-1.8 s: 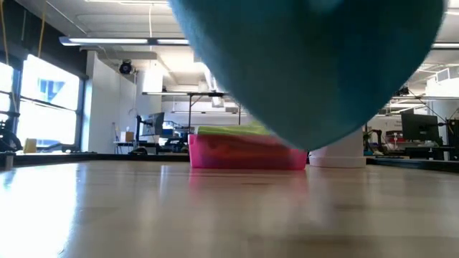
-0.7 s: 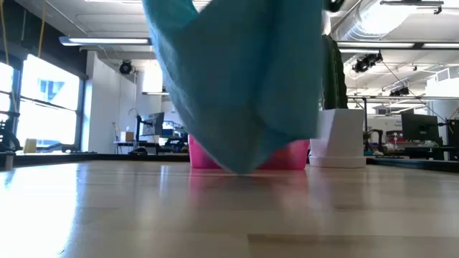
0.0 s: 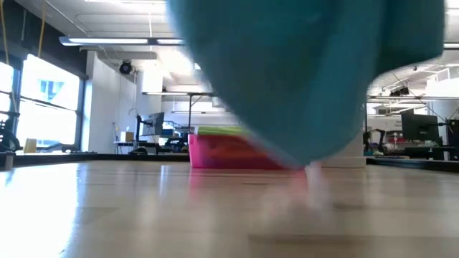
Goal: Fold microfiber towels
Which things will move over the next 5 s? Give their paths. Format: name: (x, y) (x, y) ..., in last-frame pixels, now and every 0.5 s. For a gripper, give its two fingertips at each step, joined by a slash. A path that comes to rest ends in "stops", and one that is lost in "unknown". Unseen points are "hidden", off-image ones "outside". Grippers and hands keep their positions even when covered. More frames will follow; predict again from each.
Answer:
teal microfiber towel: (298, 61) (308, 42) (319, 22) hidden (308, 18) (311, 30) (311, 51) (302, 68) (274, 74) (254, 86) (267, 113)
robot's left gripper: outside outside outside outside outside outside outside outside outside outside (123, 31)/(123, 31)
robot's right gripper: outside outside outside outside outside outside outside outside outside (336, 14)/(336, 14) (371, 37)/(371, 37)

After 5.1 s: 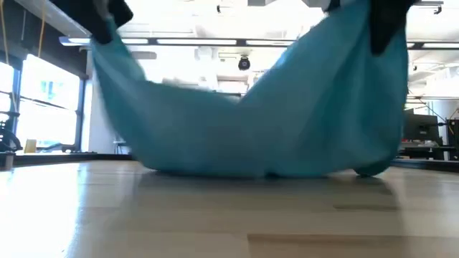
teal microfiber towel: (269, 118) (262, 152) (262, 152) (260, 151) (258, 165) (258, 170) (259, 172) (260, 173) (259, 173) (255, 173) (253, 175)
robot's left gripper: (110, 35)/(109, 35) (3, 61)/(3, 61) (114, 72)/(114, 72) (139, 95)/(139, 95) (142, 122)/(142, 122) (144, 131)/(144, 131) (146, 128)/(145, 134) (133, 142)/(122, 146) (118, 170)/(110, 173) (103, 175)/(95, 178) (98, 176)/(90, 180)
robot's right gripper: (378, 55)/(378, 55) outside outside (403, 153)/(403, 153) (370, 163)/(370, 163) (375, 166)/(370, 167) (399, 151)/(391, 154) (443, 160)/(442, 162) (409, 144)/(419, 149) (375, 120)/(391, 137) (436, 178)/(443, 181)

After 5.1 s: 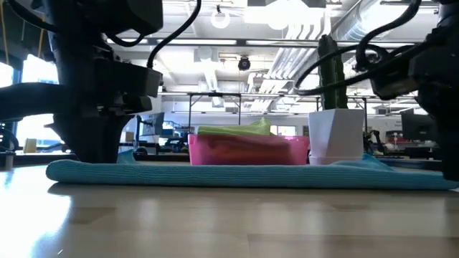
teal microfiber towel: (252, 175) (245, 175) (215, 175) (211, 175) (211, 175) (211, 175) (239, 172) (287, 167) (315, 159) (312, 149) (247, 163)
robot's left gripper: (96, 176)/(87, 180) (87, 177)/(79, 180) (63, 181)/(53, 184) (61, 181)/(52, 184) (63, 181)/(54, 184) (64, 181)/(55, 184) (66, 181)/(57, 184) (76, 145)/(66, 146) (21, 129)/(6, 131) (11, 116)/outside (20, 110)/(7, 115)
robot's right gripper: (449, 182)/(455, 183) (412, 156)/(423, 160) (366, 173)/(383, 182) (361, 169)/(377, 174) (345, 166)/(361, 171) (343, 178)/(355, 182) (342, 179)/(342, 179) (366, 164)/(366, 164) (397, 100)/(397, 100) (316, 100)/(316, 100) (231, 126)/(231, 126)

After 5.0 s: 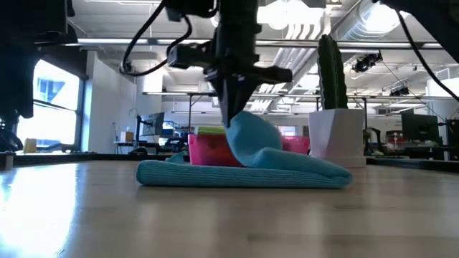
teal microfiber towel: (247, 163) (232, 158) (219, 162) (215, 168) (215, 168) (214, 167) (214, 166) (212, 167) (211, 169) (206, 172) (204, 173)
robot's left gripper: (20, 110)/(7, 115) outside outside outside outside outside (83, 91)/(75, 96) (130, 123)/(130, 123) (160, 153)/(160, 153) (129, 176)/(129, 176) (141, 157)/(141, 157)
robot's right gripper: (231, 126)/(231, 126) (191, 115)/(191, 115) (174, 118)/(174, 119) (173, 110)/(194, 117) (220, 153)/(234, 148) (172, 124)/(188, 128) (253, 100)/(260, 100) (282, 123)/(285, 118) (296, 127)/(307, 129) (233, 97)/(243, 115) (237, 108)/(252, 122)

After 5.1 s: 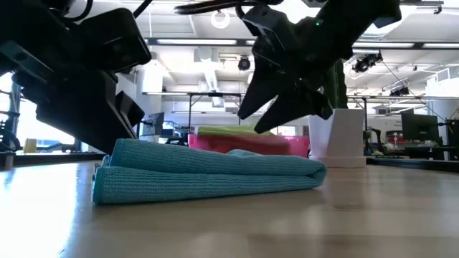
teal microfiber towel: (204, 173) (205, 174) (206, 174) (208, 171) (215, 157) (225, 139) (234, 122) (241, 123) stops
robot's left gripper: (140, 159)/(140, 159) (135, 185)/(135, 185) (137, 184)/(137, 184) (147, 178)/(147, 178) (122, 70)/(122, 70) (113, 9)/(112, 9) (108, 6)/(108, 6) (108, 9)/(108, 9) (108, 10)/(108, 10) outside outside
robot's right gripper: (239, 118)/(254, 131) (266, 152)/(281, 163) (258, 179)/(274, 188) (256, 181)/(258, 182) (221, 136)/(222, 136) (203, 84)/(204, 84) (255, 118)/(255, 118) (270, 120)/(270, 120) (255, 114)/(266, 117) (275, 62)/(284, 65) (231, 79)/(240, 85)

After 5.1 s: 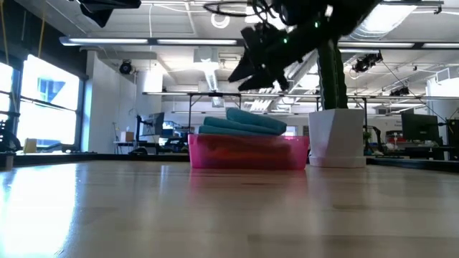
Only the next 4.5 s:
robot's left gripper: outside outside (135, 6)/(134, 6) outside outside outside outside outside outside outside
robot's right gripper: (228, 81)/(237, 89) (235, 109)/(242, 114) (233, 92)/(241, 95) (258, 126)/(266, 126) (265, 77)/(272, 78) (282, 80)/(288, 83) (323, 57)/(323, 68) (348, 61)/(345, 73) (356, 70)/(349, 81) (366, 69)/(357, 84)

